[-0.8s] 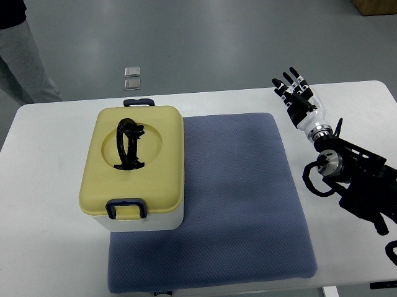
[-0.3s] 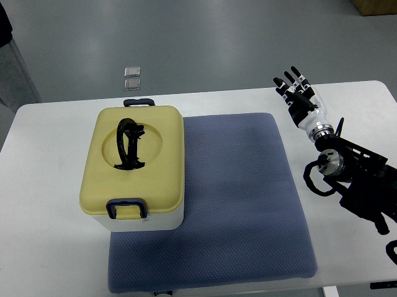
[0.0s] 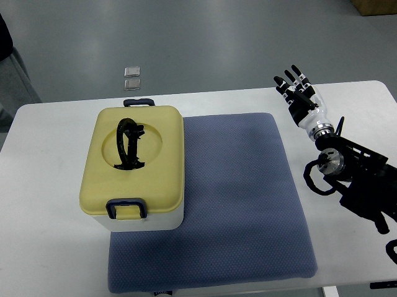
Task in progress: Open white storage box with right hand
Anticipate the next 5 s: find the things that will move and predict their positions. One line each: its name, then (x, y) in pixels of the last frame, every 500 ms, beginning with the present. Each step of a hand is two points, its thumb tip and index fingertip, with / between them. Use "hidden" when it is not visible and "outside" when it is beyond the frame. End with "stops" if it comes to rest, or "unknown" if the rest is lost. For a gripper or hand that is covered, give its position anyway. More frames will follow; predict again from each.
yellow box lid with black handle: (133, 160) (133, 160) (133, 160) (133, 160) (133, 160) (133, 160) (133, 160) (133, 160) (133, 160) (133, 158) (130, 150)
white five-fingered robot hand: (278, 89)/(275, 78) (275, 73)/(269, 64) (192, 85)/(155, 48) (142, 103)/(87, 62) (142, 130)/(89, 121) (141, 142)/(96, 143) (138, 150)/(105, 157) (138, 151)/(113, 159) (140, 147)/(117, 154) (137, 143)/(122, 152) (139, 124)/(122, 129)

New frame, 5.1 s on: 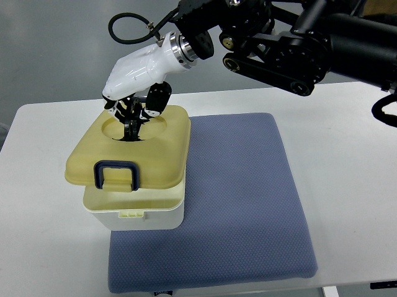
yellow box lid with black handle: (130, 147) (152, 121) (164, 96) (180, 87) (201, 104) (222, 122) (237, 138) (242, 152) (240, 158) (238, 164) (236, 172)
white five-fingered robot hand: (142, 118)/(124, 121) (166, 92)/(151, 95) (185, 67)/(172, 72) (204, 60)/(192, 67) (223, 80)/(211, 88) (242, 100)/(229, 109) (253, 118)/(240, 126) (253, 133)/(240, 138) (248, 141)/(235, 145) (244, 149)/(230, 152) (239, 158)/(226, 160)

